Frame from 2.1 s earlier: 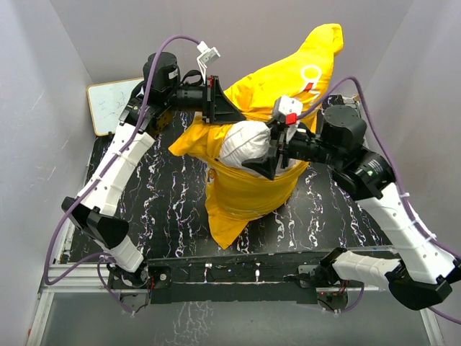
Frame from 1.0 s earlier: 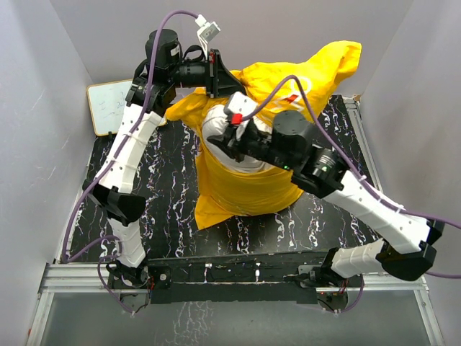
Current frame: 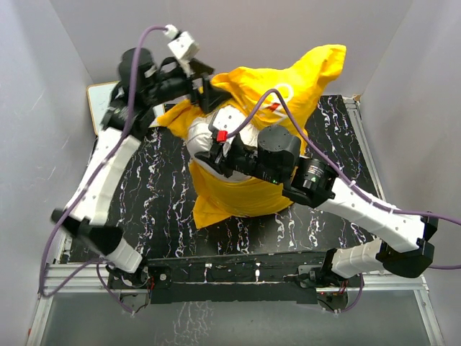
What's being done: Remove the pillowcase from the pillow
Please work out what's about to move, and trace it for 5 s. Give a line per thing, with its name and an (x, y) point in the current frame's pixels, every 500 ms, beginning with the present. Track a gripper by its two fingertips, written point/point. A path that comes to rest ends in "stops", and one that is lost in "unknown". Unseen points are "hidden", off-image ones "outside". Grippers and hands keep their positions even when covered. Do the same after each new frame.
yellow pillowcase: (252, 130) (225, 135) (236, 130) (239, 130) (244, 130) (246, 132) (244, 130) (243, 131) (245, 137) stops
white pillow: (242, 149) (223, 150) (234, 146) (235, 146) (238, 149) (240, 150) (239, 148) (240, 149) (243, 152) stops
robot's left gripper: (214, 70)/(232, 91) (160, 54)/(191, 82) (170, 66)/(193, 107) (196, 114)/(205, 148) (209, 139)/(210, 142) (214, 144)/(215, 147) (213, 142)/(213, 145) (212, 144)/(213, 147) (214, 152)/(214, 155) stops
robot's right gripper: (194, 155)/(195, 151) (182, 168)/(183, 164) (204, 141)/(205, 138) (200, 145)/(201, 142) (199, 144)/(207, 125) (215, 116)/(232, 88) (225, 104)/(232, 95) (248, 55)/(249, 54) (268, 50)/(292, 42) (216, 139)/(234, 105) (218, 140)/(230, 118)

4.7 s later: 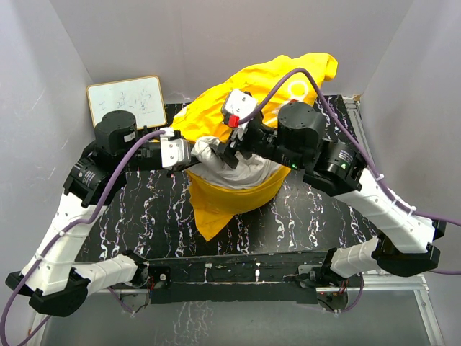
yellow pillowcase: (246, 137) (247, 135) (244, 134) (241, 132) (238, 130) (237, 128) (234, 127) (234, 126) (238, 126) (255, 132) (267, 137)
white pillow: (242, 154) (242, 153) (241, 151) (240, 150) (239, 146) (239, 144) (238, 143) (239, 142) (244, 142) (257, 148) (264, 154)
robot's left gripper: (212, 155)/(212, 159) (213, 156)/(213, 159) (212, 146)/(213, 158) (226, 144)/(227, 166) (228, 142)/(228, 145) (225, 144)/(225, 147) (219, 145)/(220, 148) (221, 142)/(221, 145) (236, 147)/(236, 150) (253, 173)/(252, 176) (254, 186)/(254, 189)
robot's right gripper: (208, 143)/(223, 115) (230, 146)/(243, 122) (225, 128)/(229, 120) (229, 120)/(230, 118) (231, 108)/(233, 106) (228, 108)/(238, 98) (223, 104)/(234, 94) (223, 98)/(236, 86) (240, 95)/(248, 89) (267, 123)/(292, 109) (289, 124)/(312, 111)

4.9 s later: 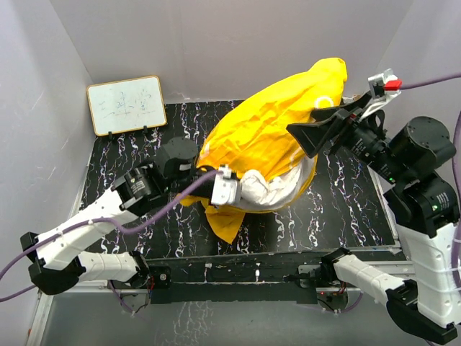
yellow pillowcase: (267, 140) (264, 126) (259, 124) (254, 124) (252, 121) (256, 119) (258, 117) (253, 121) (250, 121) (249, 125) (250, 128)
white pillow: (264, 157) (261, 142) (256, 141) (251, 141) (249, 139) (250, 137) (250, 136) (247, 139) (245, 141) (243, 145) (243, 146)
robot's left gripper: (254, 192)/(254, 195) (254, 152)/(255, 155) (251, 152)/(252, 155) (253, 153)/(254, 156) (235, 138)/(239, 161) (237, 127)/(240, 152) (225, 108)/(232, 143) (240, 105)/(245, 127) (240, 103)/(241, 104) (237, 77)/(238, 78) (237, 63)/(238, 64)
robot's right gripper: (287, 122)/(310, 110) (292, 137)/(314, 127) (259, 145)/(273, 122) (245, 159)/(254, 130) (233, 156)/(234, 153) (236, 146)/(238, 143) (245, 136)/(247, 133) (236, 145)/(238, 142) (229, 154)/(231, 151) (222, 169)/(223, 166) (200, 185)/(202, 182)

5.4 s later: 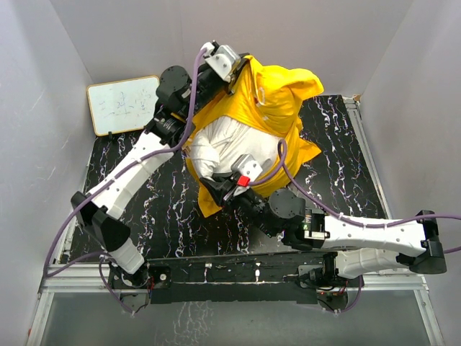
yellow pillowcase: (252, 128) (253, 121) (258, 120) (264, 123) (261, 125) (262, 126) (263, 123) (261, 125) (259, 127) (265, 132) (258, 134)
white pillow: (243, 143) (249, 128) (252, 132) (254, 146) (253, 145) (254, 145) (255, 142) (251, 139) (248, 140) (238, 143) (227, 154)
robot's left gripper: (248, 52)/(249, 54) (233, 45)/(234, 46) (254, 85)/(255, 85) (250, 100)/(251, 100) (249, 100)/(250, 101) (249, 97)/(249, 97) (251, 91)/(252, 91) (249, 96)/(250, 97) (250, 105)/(250, 106) (255, 97)/(256, 98) (258, 96)/(260, 107)
robot's right gripper: (196, 185)/(198, 183) (210, 286)/(210, 284) (219, 183)/(237, 160) (247, 149)/(280, 141) (252, 106)/(287, 105) (254, 113)/(283, 113) (256, 126)/(286, 126) (243, 113)/(272, 113) (246, 117)/(250, 117) (220, 139)/(222, 137) (210, 171)/(212, 169)

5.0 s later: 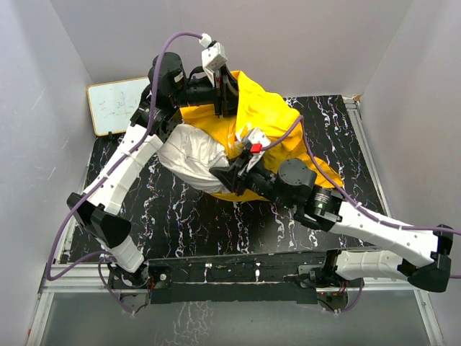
yellow pillowcase: (258, 134) (254, 133) (247, 127) (247, 129) (253, 131) (265, 130) (249, 134) (242, 133) (232, 130) (241, 134) (241, 134)
white pillow: (227, 154) (227, 157) (228, 154) (228, 154) (230, 154) (235, 147) (212, 174) (219, 173) (227, 165) (241, 173) (243, 173)
robot's left gripper: (258, 98)/(260, 104) (239, 115)/(240, 146) (231, 98)/(235, 136) (259, 99)/(260, 118) (270, 108)/(270, 109) (287, 96)/(287, 97) (278, 74)/(279, 75) (260, 86)/(261, 86) (241, 83)/(242, 83) (252, 109)/(253, 109) (250, 113)/(251, 113)
robot's right gripper: (209, 170)/(211, 167) (233, 168)/(234, 166) (226, 160)/(227, 158) (226, 162)/(227, 160) (227, 158)/(228, 156) (223, 153)/(225, 151) (200, 204)/(201, 202) (227, 210)/(228, 209) (242, 202)/(249, 193) (228, 181)/(256, 170) (261, 216)/(288, 209)

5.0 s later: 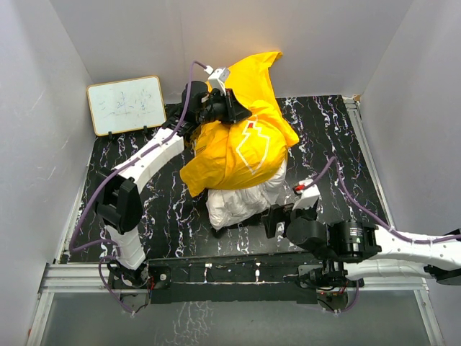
yellow pillowcase: (241, 134) (241, 134) (241, 134) (237, 131) (240, 132) (241, 132) (238, 130) (231, 125) (209, 115) (204, 117) (207, 120)
white pillow: (243, 173) (243, 173) (241, 173) (235, 170) (241, 171) (247, 171) (247, 170) (238, 165) (196, 153) (182, 157) (186, 161)
robot's left gripper: (251, 113)/(251, 113) (256, 117)/(257, 117) (256, 117)/(257, 117) (256, 119)/(257, 119) (254, 83)/(255, 84) (254, 77)/(255, 78) (233, 74)/(234, 74) (220, 81)/(221, 82) (180, 75)/(181, 75) (214, 101)/(214, 102) (224, 111)/(225, 111)
robot's right gripper: (262, 217)/(289, 210) (248, 193)/(275, 191) (253, 194)/(276, 193) (248, 184)/(251, 183) (259, 188)/(261, 187) (270, 192)/(272, 192) (272, 185)/(274, 185) (272, 187)/(273, 187) (273, 202)/(274, 202) (220, 198)/(240, 185) (196, 213)/(200, 183)

